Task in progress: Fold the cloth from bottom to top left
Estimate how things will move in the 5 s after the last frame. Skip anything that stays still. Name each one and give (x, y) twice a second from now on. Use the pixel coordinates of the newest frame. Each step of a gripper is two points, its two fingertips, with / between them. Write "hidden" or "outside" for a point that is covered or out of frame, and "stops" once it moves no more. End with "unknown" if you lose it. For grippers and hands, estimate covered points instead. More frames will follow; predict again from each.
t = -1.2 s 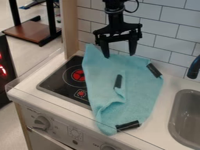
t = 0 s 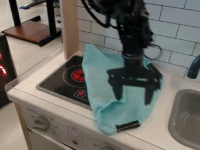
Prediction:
light blue cloth: (120, 87) (120, 87) (120, 87) (120, 87) (121, 86) (121, 85) (120, 82) (120, 75) (118, 72) stops
black robot gripper: (119, 100)/(147, 104) (121, 110)/(148, 120) (119, 121)/(146, 132) (121, 126)/(141, 135) (128, 122)/(142, 127) (137, 116)/(145, 119) (140, 100)/(145, 101) (136, 69)/(140, 70) (122, 63)/(126, 63) (114, 69)/(119, 70) (106, 64)/(118, 66)

